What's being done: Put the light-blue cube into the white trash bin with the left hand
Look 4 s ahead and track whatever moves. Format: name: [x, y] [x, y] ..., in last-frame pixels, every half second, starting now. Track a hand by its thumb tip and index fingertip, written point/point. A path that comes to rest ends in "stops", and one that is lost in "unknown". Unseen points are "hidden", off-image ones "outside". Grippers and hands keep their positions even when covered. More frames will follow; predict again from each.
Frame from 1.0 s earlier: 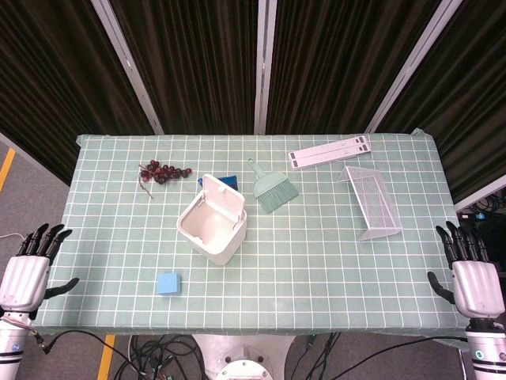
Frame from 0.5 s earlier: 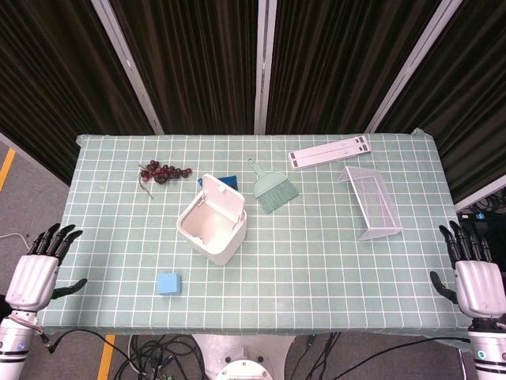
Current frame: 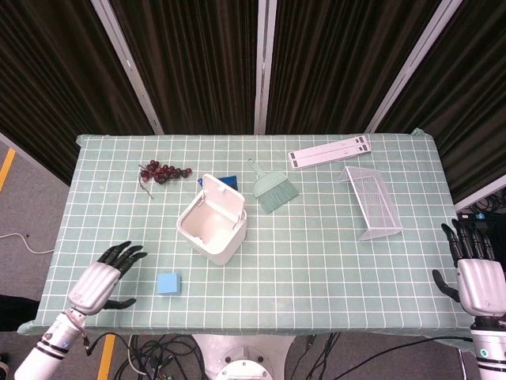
light-blue cube: [168, 284] [168, 284] [168, 285] [163, 283] [143, 258] [143, 224] [186, 214] [210, 222] [223, 238]
left robot hand: [135, 300]/[146, 254] [162, 305]/[179, 262] [168, 304]/[182, 267] [167, 296]/[175, 271] [150, 269]/[152, 247] [152, 236]/[153, 213] [192, 228]/[198, 203] [191, 227]/[202, 192] [170, 230]/[183, 182]

